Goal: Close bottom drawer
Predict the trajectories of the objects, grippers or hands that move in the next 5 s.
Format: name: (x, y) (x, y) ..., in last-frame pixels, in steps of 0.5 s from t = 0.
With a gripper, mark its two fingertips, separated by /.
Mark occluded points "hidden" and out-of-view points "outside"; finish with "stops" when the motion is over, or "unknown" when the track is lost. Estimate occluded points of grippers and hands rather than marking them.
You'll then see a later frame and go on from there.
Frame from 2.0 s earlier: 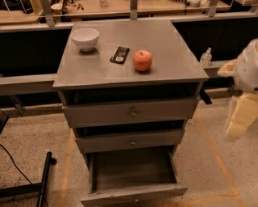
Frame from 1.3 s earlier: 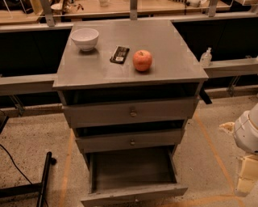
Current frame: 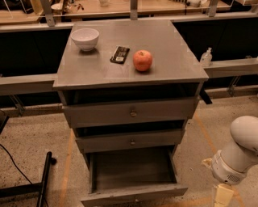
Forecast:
robot gripper with yellow fingers: (202, 163)/(217, 205) (200, 160)/(214, 205) (192, 155)/(202, 199) (186, 151)/(192, 193) (179, 161)/(184, 200) (170, 173)/(175, 205) (168, 178)/(173, 205) (167, 183)/(171, 205) (166, 189)/(169, 203) (165, 195)/(167, 200) (165, 196)/(166, 198)

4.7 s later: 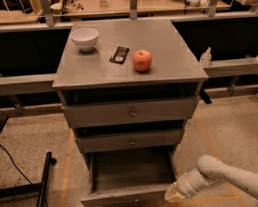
robot gripper with yellow fingers: (165, 196)/(166, 199) (165, 195)/(166, 198) (164, 194)/(166, 197) (160, 200)/(161, 203) (157, 203)/(158, 205) (154, 205)/(156, 205) (154, 205)/(155, 205) (155, 203)/(156, 205) (157, 202)/(158, 204) (157, 201)/(159, 204) (156, 199)/(157, 201)

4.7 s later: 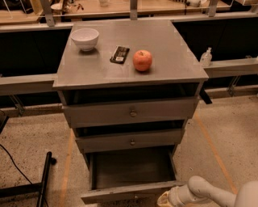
gray wooden drawer: (133, 174) (133, 174) (133, 172) (132, 170) (132, 169) (132, 168) (131, 166) stops
robot gripper with yellow fingers: (157, 202)/(158, 204) (155, 197)/(156, 200) (152, 192)/(152, 195) (149, 189)/(150, 191) (149, 188)/(150, 190) (148, 185)/(149, 188) (148, 183)/(148, 185) (147, 182)/(148, 184) (148, 183)/(149, 185) (149, 184)/(150, 186) (150, 186)/(151, 188)

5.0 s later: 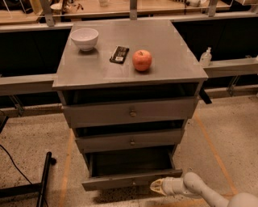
gray wooden drawer: (131, 165) (131, 165) (131, 164) (131, 162) (131, 161) stops
robot gripper with yellow fingers: (150, 186)/(151, 188) (148, 184)/(148, 186) (147, 182)/(147, 184) (146, 179)/(147, 181) (146, 177)/(147, 180) (146, 177)/(147, 179) (148, 178)/(148, 180) (147, 179)/(147, 181) (145, 179)/(146, 182) (145, 177)/(145, 180) (145, 176)/(146, 178)

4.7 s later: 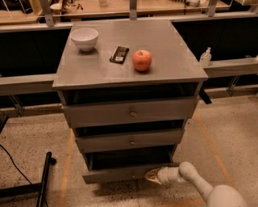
robot gripper with yellow fingers: (145, 175)/(146, 178) (146, 176)/(146, 178) (147, 179)/(147, 182) (146, 182)/(147, 184) (142, 180)/(143, 182) (141, 176)/(142, 178) (142, 173)/(143, 175) (144, 172)/(145, 175) (146, 177)/(147, 179) (148, 181)/(148, 183) (146, 179)/(147, 182)

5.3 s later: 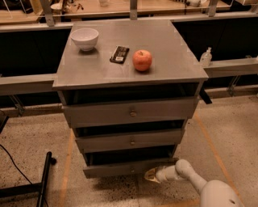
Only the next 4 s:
robot gripper with yellow fingers: (144, 176)/(145, 178) (144, 172)/(145, 174) (144, 170)/(145, 172) (144, 169)/(144, 172) (142, 168)/(143, 170) (139, 166)/(139, 169) (135, 165)/(135, 167) (136, 167)/(137, 169) (141, 175)/(141, 177)

